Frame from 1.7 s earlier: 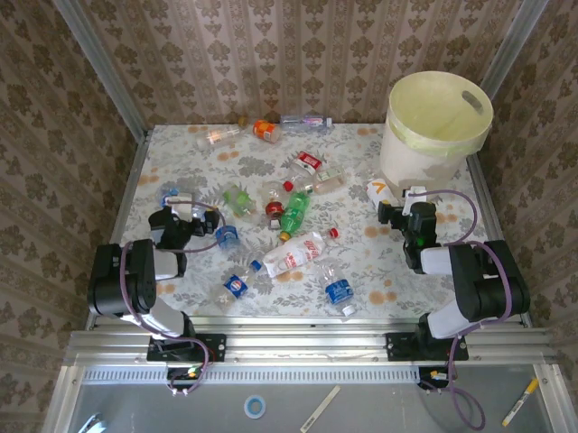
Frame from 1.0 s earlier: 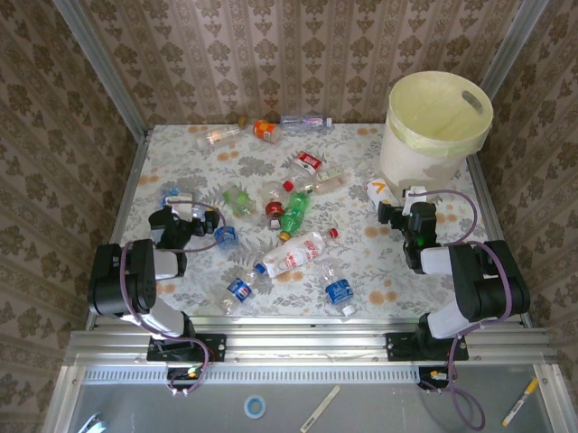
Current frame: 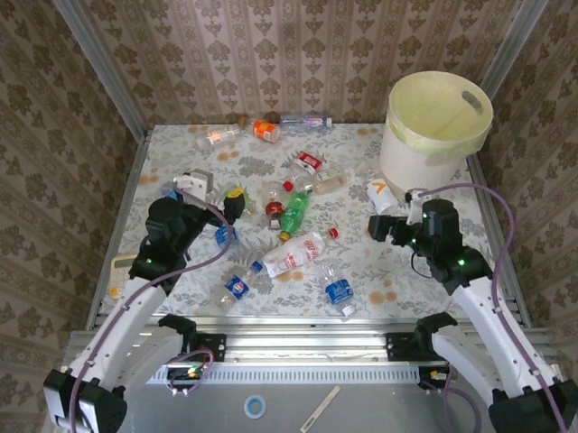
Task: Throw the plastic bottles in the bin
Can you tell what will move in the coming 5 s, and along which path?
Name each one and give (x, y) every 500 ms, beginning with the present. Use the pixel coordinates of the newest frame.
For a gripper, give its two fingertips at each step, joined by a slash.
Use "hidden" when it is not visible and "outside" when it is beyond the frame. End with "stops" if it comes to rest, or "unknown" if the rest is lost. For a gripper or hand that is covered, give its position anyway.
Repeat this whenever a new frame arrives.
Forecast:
clear water bottle with blue label: (337, 289) (338, 289) (339, 288) (357, 245) (399, 149) (445, 69) (474, 27) hidden hidden hidden hidden
robot's left gripper: (204, 177)/(238, 186) (234, 205)/(262, 214) (230, 212)/(259, 220) (229, 211)/(258, 218) (237, 205)/(265, 213) (236, 202)/(264, 210) (231, 195)/(261, 204) (230, 194)/(259, 201) (230, 192)/(259, 200) (225, 188)/(255, 195) (228, 189)/(257, 195)
robot's right gripper: (373, 218)/(404, 218) (329, 270)/(358, 264) (320, 282)/(346, 272) (329, 269)/(342, 264) (368, 155)/(386, 152) (442, 50)/(470, 47) (468, 8)/(494, 14) (439, 31)/(485, 39) (418, 62)/(462, 63) (449, 54)/(493, 58) (453, 48)/(495, 54)

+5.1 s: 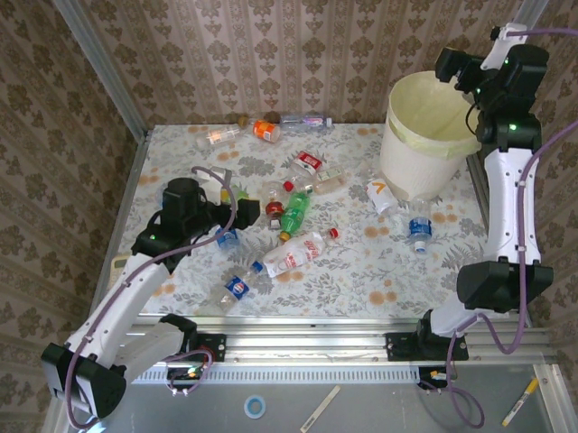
Pepsi bottle with blue cap: (235, 287) (235, 287) (235, 287) (236, 282) (237, 278) (255, 256) (284, 222) (296, 218) (300, 211) (359, 134) (405, 93)
robot's left gripper: (228, 192)/(257, 198) (226, 238)/(255, 237) (230, 266)/(260, 268) (230, 278)/(256, 280) (243, 278)/(255, 279) (256, 217)/(266, 216) (290, 201)/(298, 198) (302, 209)/(308, 206) (298, 204)/(309, 197) (231, 164)/(245, 152) (230, 170)/(248, 160)
robot's right gripper: (449, 50)/(489, 56) (353, 151)/(387, 147) (338, 229)/(369, 230) (347, 241)/(377, 244) (334, 266)/(365, 268) (273, 284)/(301, 272) (272, 254)/(302, 241) (278, 233)/(303, 224) (283, 226)/(302, 218) (328, 140)/(353, 130) (415, 35)/(448, 32)

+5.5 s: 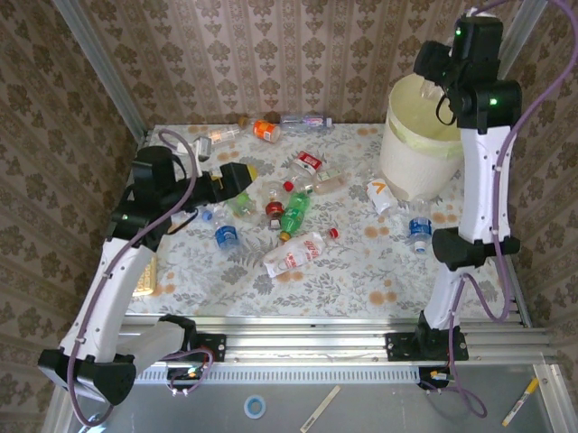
white bottle with red cap: (297, 253) (297, 253) (297, 253) (297, 253) (300, 255) (302, 259) (302, 258) (310, 256) (321, 258) (329, 255) (340, 240)
robot's left gripper: (235, 179)/(253, 170) (237, 203)/(260, 195) (268, 226)/(295, 233) (271, 246)/(293, 261) (270, 253)/(289, 271) (283, 265)/(293, 276) (285, 269)/(292, 276) (297, 265)/(302, 273) (310, 271)/(314, 279) (314, 272)/(318, 281) (290, 213)/(309, 238)
robot's right gripper: (430, 52)/(463, 63) (420, 74)/(459, 89) (360, 165)/(396, 172) (356, 228)/(388, 236) (351, 227)/(383, 236) (351, 229)/(383, 238) (355, 236)/(387, 245) (340, 233)/(368, 240) (331, 221)/(352, 226) (339, 216)/(343, 218) (351, 197)/(360, 198)

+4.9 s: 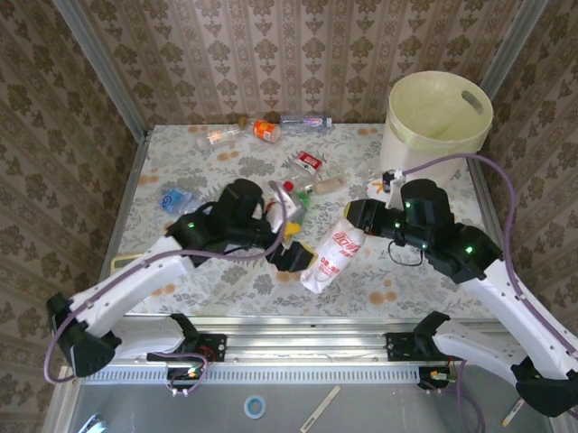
white bottle with red cap: (335, 252) (375, 168) (426, 67) (417, 86) (408, 105) hidden hidden (420, 129) stops
small clear bottle with blue label: hidden (226, 234) (226, 234) (226, 234) (226, 234) (226, 234) (226, 234) (226, 234) (227, 226) (261, 220) (307, 220)
robot's left gripper: (301, 229)/(317, 253) (256, 189)/(282, 212) (239, 182)/(269, 200) (236, 181)/(266, 196) (252, 197)/(282, 203) (215, 220)/(247, 212) (207, 240)/(236, 230) (217, 244)/(239, 237) (223, 241)/(237, 238) (256, 224)/(269, 228) (295, 228)/(304, 239)
robot's right gripper: (347, 208)/(354, 209) (389, 130)/(401, 129) (443, 40)/(464, 36) outside (427, 45)/(466, 56) (396, 69)/(436, 79) (350, 149)/(383, 151) (347, 171)/(378, 174) (346, 174)/(377, 178) (335, 175)/(362, 180) (317, 185)/(339, 190)

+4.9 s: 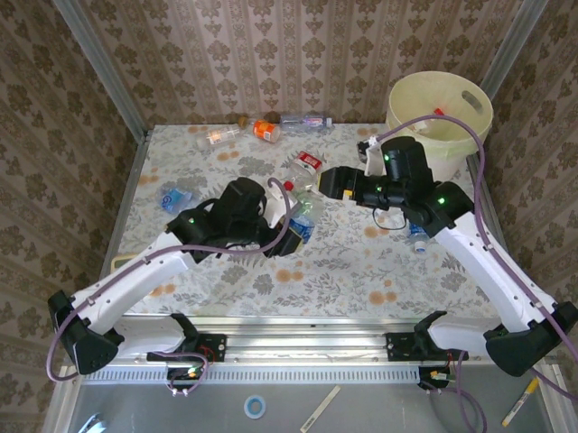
small clear bottle with blue label: (305, 219) (316, 223) (316, 223) (330, 185) (361, 166) (393, 146) (424, 127) hidden hidden hidden hidden
green bottle with yellow cap: (294, 213) (294, 213) (294, 213) (294, 213) (294, 213) (294, 213) (294, 213) (295, 213) (296, 214) (296, 214) (306, 209)
robot's left gripper: (291, 226)/(301, 236) (301, 231)/(309, 242) (301, 231)/(311, 245) (272, 200)/(296, 215) (258, 197)/(281, 207) (259, 199)/(282, 208) (263, 210)/(289, 213) (273, 220)/(295, 222) (279, 230)/(298, 233) (284, 234)/(296, 237) (288, 238)/(297, 241)
robot's right gripper: (319, 183)/(342, 188) (317, 189)/(331, 193) (321, 192)/(328, 194) (341, 151)/(350, 151) (437, 62)/(453, 59) (471, 7)/(488, 7) (420, 59)/(463, 63) (399, 94)/(440, 100) (390, 140)/(426, 145) (388, 149)/(423, 155) (383, 154)/(417, 161)

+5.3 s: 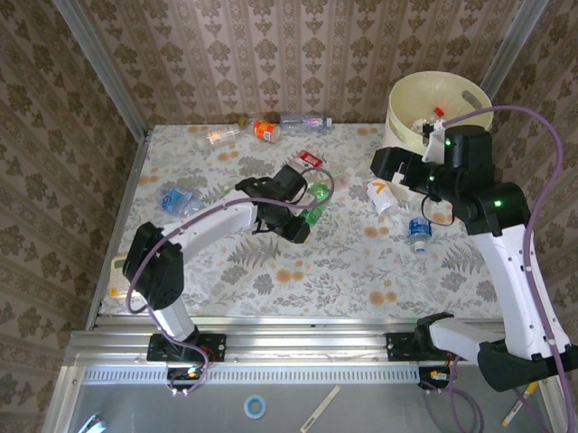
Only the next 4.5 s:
green bottle with yellow cap: (312, 207) (340, 204) (343, 207) (346, 205) (359, 186) (417, 101) (465, 36) hidden hidden hidden
robot's left gripper: (297, 231)/(305, 235) (320, 227)/(326, 234) (325, 227)/(330, 235) (325, 228)/(330, 236) (297, 198)/(320, 218) (262, 184)/(287, 193) (247, 186)/(272, 190) (243, 204)/(271, 202) (236, 217)/(262, 208) (243, 220)/(265, 213)
robot's right gripper: (375, 159)/(406, 169) (351, 173)/(379, 185) (339, 184)/(365, 196) (341, 187)/(357, 195) (353, 162)/(371, 168) (413, 78)/(443, 76) (463, 7)/(504, 4) (423, 72)/(462, 79) (407, 77)/(449, 83) (362, 128)/(401, 127)

